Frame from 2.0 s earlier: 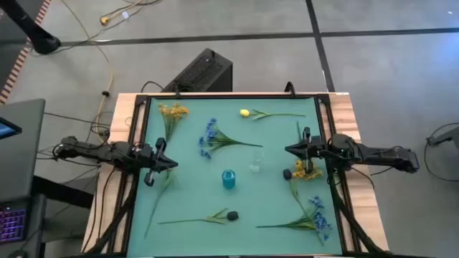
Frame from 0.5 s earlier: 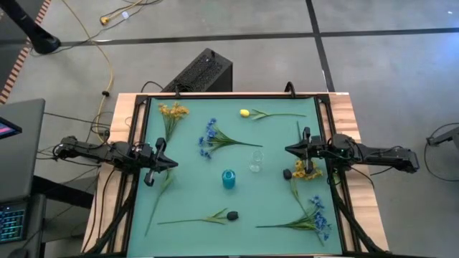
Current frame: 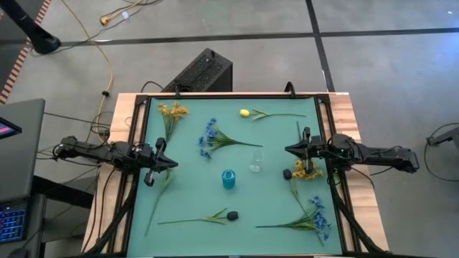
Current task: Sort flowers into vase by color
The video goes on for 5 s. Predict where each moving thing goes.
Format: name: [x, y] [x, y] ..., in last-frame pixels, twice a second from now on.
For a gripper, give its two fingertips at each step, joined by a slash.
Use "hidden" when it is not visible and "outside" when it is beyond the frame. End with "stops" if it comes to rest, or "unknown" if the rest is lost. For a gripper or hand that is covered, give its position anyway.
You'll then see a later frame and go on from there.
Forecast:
yellow flower bunch: [306, 159] [306, 159] [306, 159] [306, 159] [306, 159] [306, 159] [306, 159] [306, 158] [308, 156] [289, 135] [273, 102]
robot's left gripper: [178, 165]/[178, 165] [177, 159]/[177, 159] [176, 147]/[176, 147] [174, 140]/[174, 145] [178, 133]/[181, 142] [177, 131]/[181, 141] [179, 133]/[182, 142] [177, 132]/[181, 141] stops
robot's right gripper: [285, 150]/[285, 148] [285, 150]/[285, 148] [285, 147]/[285, 146] [291, 134]/[291, 132] [298, 114]/[301, 111] [296, 132]/[305, 128] [298, 139]/[306, 136] [298, 145]/[306, 141] [296, 140]/[296, 140] [272, 119]/[273, 119] [260, 103]/[259, 102]

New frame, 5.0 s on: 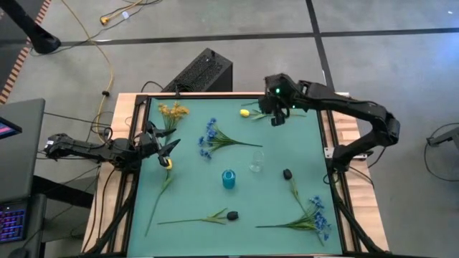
yellow flower bunch: [273, 102] [278, 90] [281, 108] [281, 112] [276, 116] [270, 120] [263, 127] [255, 137] [259, 141] [264, 143] [264, 144]
robot's left gripper: [176, 130]/[181, 139] [176, 129]/[180, 138] [174, 126]/[179, 136] [172, 122]/[178, 130] stops
robot's right gripper: [260, 103]/[259, 102] [260, 111]/[260, 110] [266, 131]/[265, 130] [269, 134]/[269, 134] [269, 133]/[268, 133] [263, 139]/[263, 139] [260, 142]/[258, 142] [262, 143]/[255, 144] [262, 147]/[256, 147] [267, 152]/[264, 149] [272, 166]/[274, 155]

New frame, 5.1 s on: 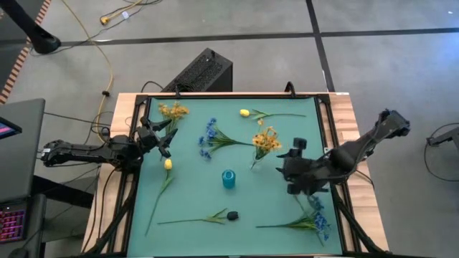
yellow flower bunch: [171, 123] [171, 123] [171, 123] [171, 123] [171, 123] [172, 123] [175, 123] [181, 117] [195, 102] [204, 112] [201, 136]
robot's left gripper: [172, 121]/[178, 129] [172, 121]/[178, 129] [171, 116]/[177, 122] [172, 117]/[178, 121] [165, 130]/[172, 133] [164, 133]/[173, 138] [170, 134]/[176, 137] [177, 130]/[178, 130] [193, 114]/[193, 115] [206, 122]/[206, 123] [206, 142]/[205, 143]
robot's right gripper: [275, 168]/[277, 157] [293, 140]/[298, 133] [285, 128]/[290, 124] [281, 121]/[287, 118] [271, 128]/[276, 123] [270, 129]/[275, 124] stops

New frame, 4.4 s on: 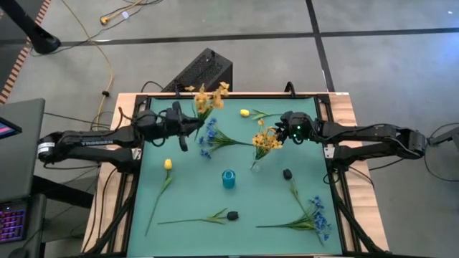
yellow flower bunch: [205, 107] [202, 131] [198, 156] [196, 171] [225, 168] [241, 162] [251, 156] [256, 153] stops
robot's left gripper: [204, 120]/[204, 121] [209, 135]/[209, 136] [210, 161]/[210, 162] [214, 167]/[214, 168] [236, 171]/[235, 172] [250, 161]/[249, 162] [253, 159]/[253, 160] [257, 155]/[256, 156] [258, 153]/[257, 156] [258, 146]/[251, 157] [243, 141]/[237, 153]

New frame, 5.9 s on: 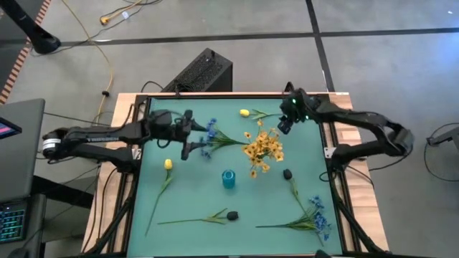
yellow tulip: [266, 115] [266, 115] [266, 115] [271, 107] [264, 97] [267, 96] [274, 98] [271, 93] [262, 86] [254, 86] [248, 89]
robot's left gripper: [209, 132]/[209, 144] [208, 143]/[207, 156] [208, 145]/[206, 157] [208, 145]/[206, 157] [209, 143]/[207, 156] [209, 143]/[207, 156] [209, 141]/[207, 154] [216, 120]/[218, 133] [221, 102]/[221, 113] [232, 101]/[232, 112] [239, 102]/[238, 114]
robot's right gripper: [279, 119]/[283, 114] [273, 118]/[276, 113] [276, 120]/[278, 116] [279, 113]/[279, 112] [270, 103]/[270, 103] [275, 107]/[275, 107] [275, 119]/[275, 119] [266, 110]/[267, 110] [263, 98]/[263, 98] [245, 101]/[245, 101] [241, 103]/[241, 103]

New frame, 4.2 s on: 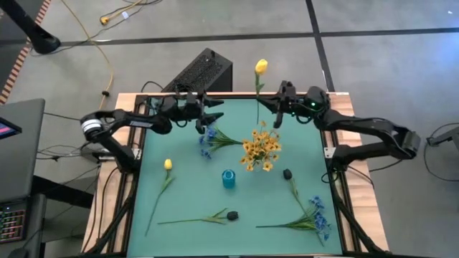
yellow tulip: [258, 85] [252, 87] [245, 90] [239, 92] [239, 92] [238, 97] [237, 92] [221, 96] [214, 101] [219, 108] [225, 114]
robot's left gripper: [223, 102]/[223, 113] [234, 99]/[234, 110] [242, 104]/[241, 116] [242, 103]/[242, 114] [242, 109]/[242, 113] [242, 111]/[242, 111] [242, 110]/[242, 110] [235, 105]/[235, 105] [224, 116]/[224, 116] [238, 130]/[238, 130] [240, 135]/[240, 135]
robot's right gripper: [257, 99]/[257, 99] [242, 101]/[242, 101] [241, 102]/[241, 102] [239, 107]/[239, 107] [239, 108]/[239, 108] [238, 112]/[238, 110] [239, 114]/[239, 107] [248, 114]/[248, 103] [257, 115]/[257, 104] stops

